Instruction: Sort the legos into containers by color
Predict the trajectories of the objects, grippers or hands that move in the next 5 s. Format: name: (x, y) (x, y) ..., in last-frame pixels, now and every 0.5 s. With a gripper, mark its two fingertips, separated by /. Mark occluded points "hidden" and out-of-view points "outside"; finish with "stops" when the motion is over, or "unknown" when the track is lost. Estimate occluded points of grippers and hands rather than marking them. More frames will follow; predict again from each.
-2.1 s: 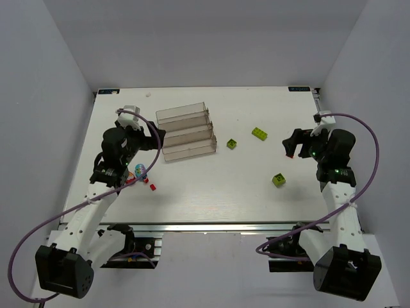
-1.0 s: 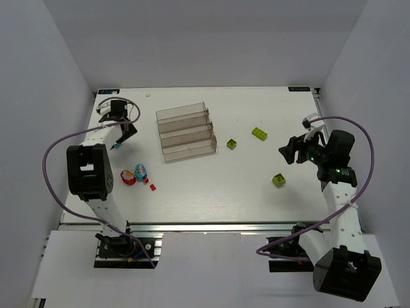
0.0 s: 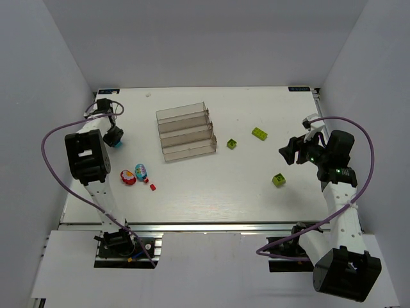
small teal brick: (118, 144) (147, 122) (171, 106) (172, 109) (175, 115) (180, 117) stops
teal oval printed brick: (141, 171) (141, 171) (141, 171) (141, 171) (141, 171) (141, 171) (141, 171) (141, 171) (141, 171) (143, 167) (160, 133)
robot's left gripper: (113, 146)/(118, 141) (146, 118)/(152, 115) (170, 104)/(176, 103) (171, 106)/(177, 106) (168, 108)/(179, 107) (164, 118)/(164, 118) (133, 158)/(147, 151) (135, 174)/(147, 168) (134, 176)/(147, 170) (136, 173)/(146, 169) (152, 131)/(161, 130)
robot's right gripper: (280, 149)/(293, 143) (280, 149)/(292, 143) (280, 149)/(292, 143) (280, 149)/(292, 143) (280, 149)/(292, 143) (255, 161)/(258, 154) (230, 156)/(238, 144) (241, 142)/(244, 139) (244, 140)/(248, 136) (247, 138)/(252, 134) (251, 137)/(255, 133)

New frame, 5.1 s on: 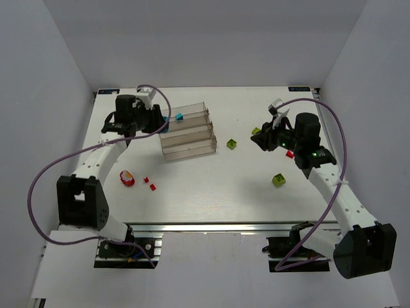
teal oval printed brick: (165, 124) (174, 105) (173, 110) (169, 121) stops
long lime brick: (259, 133) (259, 133) (259, 133) (259, 133) (259, 133) (259, 133) (258, 133) (252, 131) (199, 114) hidden (197, 131)
robot's left gripper: (159, 124)/(167, 125) (168, 106)/(175, 111) (167, 105)/(176, 111) (172, 103)/(172, 103) (147, 132)/(163, 128) (122, 144)/(141, 135) (121, 144)/(140, 135) (120, 144)/(139, 135) (123, 145)/(142, 137) (134, 139)/(153, 135) (166, 136)/(169, 136)
robot's right gripper: (251, 137)/(256, 133) (253, 136)/(258, 132) (256, 136)/(261, 133) (256, 137)/(267, 129) (262, 130)/(278, 123) (256, 134)/(267, 124) (258, 138)/(262, 134) (251, 133)/(253, 128) (200, 119)/(200, 112) (198, 121)/(198, 113) (199, 117)/(199, 117)

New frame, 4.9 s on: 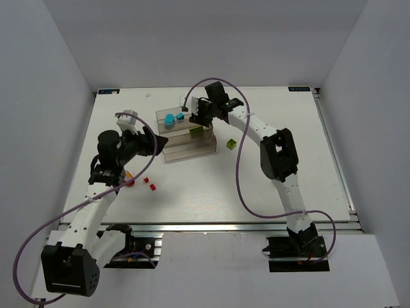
square lime brick: (231, 144) (231, 144) (231, 144) hidden hidden hidden hidden (190, 128) hidden (190, 127) (190, 127)
robot's left gripper: (152, 136)/(167, 138) (206, 127)/(212, 130) (232, 139)/(243, 147) (223, 136)/(236, 146) (229, 142)/(234, 146) (219, 131)/(226, 135) (192, 118)/(199, 120) (185, 122)/(198, 124) (179, 123)/(194, 127) (170, 128)/(188, 134) (170, 128)/(188, 134)
robot's right gripper: (196, 123)/(197, 112) (254, 99)/(262, 97) (276, 128)/(289, 125) (283, 130)/(294, 127) (287, 131)/(297, 129) (291, 134)/(291, 134) (290, 136)/(290, 136) (280, 144)/(288, 139) (280, 175)/(284, 159) (280, 180)/(275, 161) (281, 185)/(274, 169)

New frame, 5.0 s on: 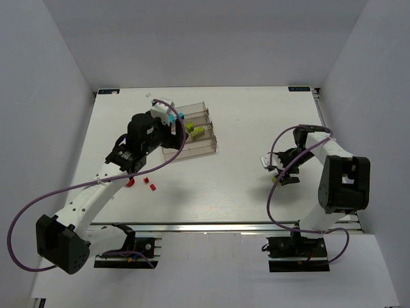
chunky lime brick: (279, 180) (276, 177) (272, 173) (246, 149) (243, 132) (242, 133) (239, 135) (238, 135) (238, 134) (223, 129) (206, 127)
small lime brick: (279, 178) (278, 176) (274, 171) (251, 147) (249, 129) (248, 130) (245, 131) (243, 131) (244, 130) (248, 128) (251, 127)
robot's left gripper: (170, 128)/(188, 134) (170, 128)/(188, 134) (174, 129)/(191, 135) (207, 144)/(216, 148) (219, 134)/(225, 139) (229, 126)/(232, 132) (234, 128)/(236, 133) (238, 133)/(239, 134) (238, 132)/(239, 133) (229, 130)/(232, 131) (198, 131)/(205, 132)
robot's right gripper: (281, 185)/(274, 169) (281, 180)/(277, 172) (274, 175)/(273, 168) (248, 148)/(251, 145) (248, 129)/(247, 130) (247, 132)/(246, 132) (243, 133)/(242, 133) (241, 133)/(241, 133) (242, 133)/(243, 132) (246, 130)/(247, 129) (250, 129)/(253, 128)

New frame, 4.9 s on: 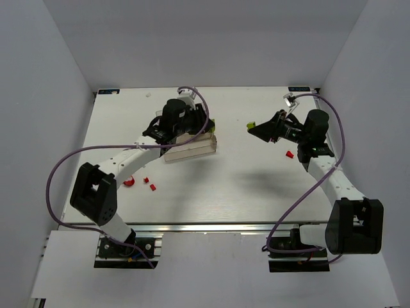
chunky lime brick: (211, 126) (193, 129) (182, 131) (183, 133) (183, 133) (183, 133) (183, 133) (183, 133) (183, 133) (183, 133) hidden
small lime brick: (251, 126) (252, 128) (250, 130) (237, 126) hidden hidden hidden (202, 124) stops
red oval flower brick: (127, 178) hidden hidden hidden (127, 178) (127, 178) hidden (127, 178) (127, 178) (131, 164) (166, 140)
robot's left gripper: (208, 124)/(214, 124) (184, 132)/(191, 133) (177, 124)/(184, 125) (173, 123)/(186, 125) (143, 133)/(157, 130) (125, 157)/(141, 151) (122, 171)/(142, 161) (121, 177)/(135, 168) (120, 183)/(134, 172) (125, 169)/(134, 163) (167, 135)/(174, 138)
robot's right gripper: (249, 129)/(252, 128) (250, 132)/(254, 130) (250, 134)/(253, 132) (235, 130)/(238, 127) (202, 126)/(206, 123) (197, 124)/(203, 121) (194, 127)/(204, 122) (229, 114)/(232, 113) (259, 118)/(267, 115) (278, 116)/(279, 116) (286, 126)/(286, 126)

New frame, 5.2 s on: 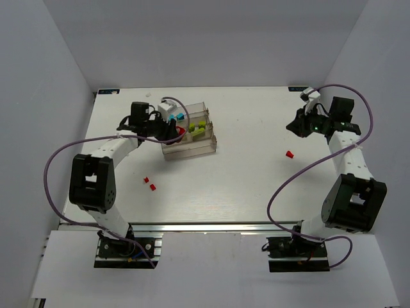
red oval flower brick: (179, 132) (181, 139) (183, 145) stops
small red brick: (290, 154) (290, 154) (290, 154) (289, 154) (288, 155) (257, 149) (210, 140) (196, 139) (199, 141) stops
robot's left gripper: (175, 134)/(181, 138) (177, 132)/(185, 139) (150, 127)/(167, 125) (131, 160)/(151, 153) (128, 162)/(147, 153) (127, 175)/(145, 164) (131, 178)/(148, 169) (138, 180)/(153, 173) (143, 183)/(153, 179) (146, 181)/(149, 179) (157, 158)/(161, 157)
robot's right gripper: (287, 126)/(288, 126) (289, 130)/(296, 126) (294, 141)/(303, 137) (286, 157)/(295, 151) (291, 157)/(291, 156) (231, 142)/(231, 141) (196, 136)/(196, 134) (196, 142)/(198, 133) (213, 128)/(216, 122) (228, 138)/(231, 132) (234, 137)/(237, 132)

